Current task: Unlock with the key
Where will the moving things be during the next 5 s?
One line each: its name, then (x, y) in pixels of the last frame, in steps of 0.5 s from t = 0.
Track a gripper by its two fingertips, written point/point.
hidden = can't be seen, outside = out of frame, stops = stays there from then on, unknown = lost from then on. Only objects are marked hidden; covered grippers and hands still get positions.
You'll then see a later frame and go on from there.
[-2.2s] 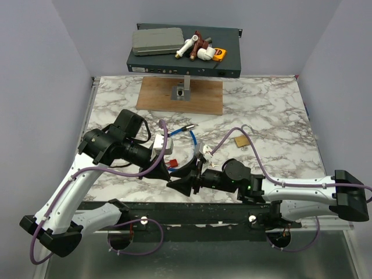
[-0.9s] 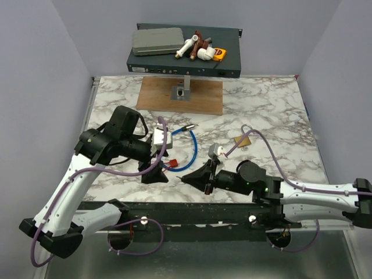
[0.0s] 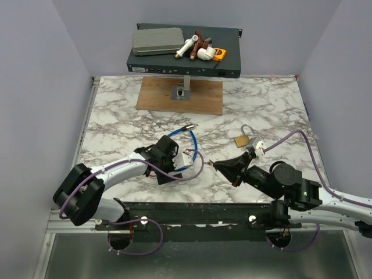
small key: (212, 163) (211, 162) (210, 161) (210, 160) (210, 159) (210, 158) (211, 157) (213, 156) (215, 155) (212, 155) (206, 157)
robot's left gripper: (162, 159)/(167, 179) (165, 151)/(168, 170) (163, 164)/(163, 169) (157, 159)/(160, 175) (155, 157)/(160, 177) (158, 156)/(161, 167) (156, 167)/(156, 170) (157, 167)/(157, 168) (161, 160)/(161, 161) (157, 165)/(157, 166) (142, 179)/(142, 180)
robot's right gripper: (214, 162)/(214, 162) (212, 162)/(212, 162) (212, 161)/(212, 160) (213, 159)/(213, 159) (213, 159)/(213, 159) (211, 158)/(211, 158) (213, 157)/(213, 157) (215, 156)/(215, 156) (216, 154)/(216, 154) (219, 153)/(219, 153) (214, 150)/(214, 150)

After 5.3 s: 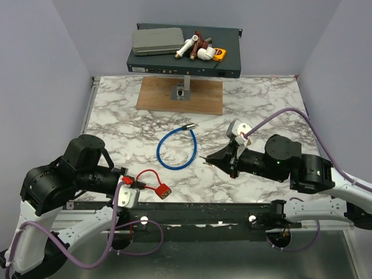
red cable padlock: (156, 185) (157, 187) (157, 188) (153, 191) (149, 194) (151, 191) (155, 188) (163, 178) (169, 178) (169, 181) (168, 181)
robot's left gripper: (146, 186)/(146, 187) (148, 188)/(148, 189) (148, 189)/(148, 190) (145, 192)/(144, 193) (142, 189)/(142, 190) (137, 188)/(137, 189) (145, 187)/(145, 188) (152, 177)/(152, 178) (158, 181)/(158, 182) (157, 188)/(157, 189) (159, 186)/(158, 187)
robot's right gripper: (206, 157)/(206, 157) (212, 159)/(212, 159) (203, 158)/(203, 158) (209, 162)/(209, 162) (209, 157)/(209, 157) (208, 156)/(208, 156) (204, 155)/(204, 155) (200, 159)/(200, 159) (208, 166)/(208, 166) (195, 173)/(195, 173) (190, 178)/(190, 178)

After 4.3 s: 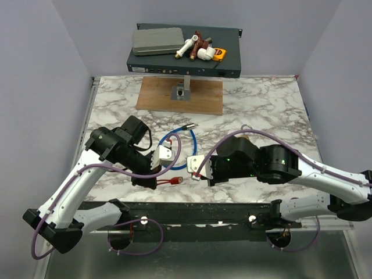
robot's right gripper: (201, 172)/(201, 171) (191, 177)/(191, 177) (189, 178)/(189, 178) (188, 177)/(188, 177) (191, 174)/(191, 173) (191, 172)/(191, 172) (191, 172)/(191, 172) (189, 172)/(189, 172) (188, 172)/(188, 172) (187, 174)/(187, 174) (189, 176)/(189, 176)

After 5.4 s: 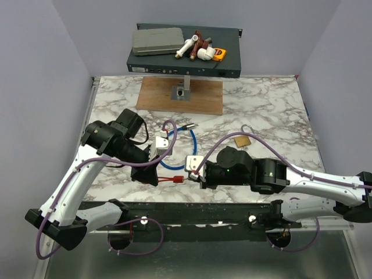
red cable padlock: (171, 179) (173, 178) (174, 177) (176, 185) (179, 188) (181, 182) (182, 179) (182, 179) (182, 178) (181, 177) (181, 175)
small key: (187, 178) (188, 179) (191, 180) (198, 175) (203, 173) (203, 175) (203, 176) (200, 178) (198, 178) (198, 177) (198, 175)
robot's left gripper: (158, 184)/(158, 184) (160, 182)/(160, 183) (161, 179)/(161, 180) (163, 181)/(163, 181) (164, 192)/(164, 193) (167, 181)/(167, 181) (166, 182)/(166, 182) (166, 182)/(166, 183) (166, 182)/(165, 182) (165, 180)/(165, 181) (165, 179)/(165, 179)
robot's right gripper: (188, 178)/(188, 177) (185, 180)/(185, 180) (192, 177)/(192, 177) (201, 169)/(201, 169) (207, 169)/(207, 169) (205, 175)/(205, 175) (205, 175)/(205, 175) (202, 176)/(202, 176) (198, 176)/(198, 176) (199, 174)/(199, 174) (199, 173)/(199, 173)

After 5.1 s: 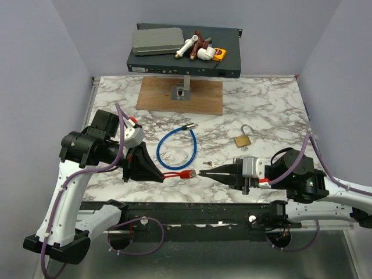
small key: (198, 174) (197, 172) (197, 172) (197, 175) (197, 173) (198, 168) (199, 162) (196, 164) (196, 167) stops
robot's left gripper: (165, 179)/(164, 180) (164, 179)/(164, 180) (164, 178)/(163, 179) (164, 177)/(163, 178) (163, 176)/(163, 176) (161, 164)/(161, 164) (161, 170)/(161, 170) stops
robot's right gripper: (199, 171)/(199, 171) (198, 169)/(198, 169) (197, 170)/(197, 170) (198, 173)/(198, 173) (196, 174)/(196, 174) (199, 169)/(199, 169) (203, 159)/(203, 159) (199, 164)/(199, 164) (198, 165)/(198, 165) stops

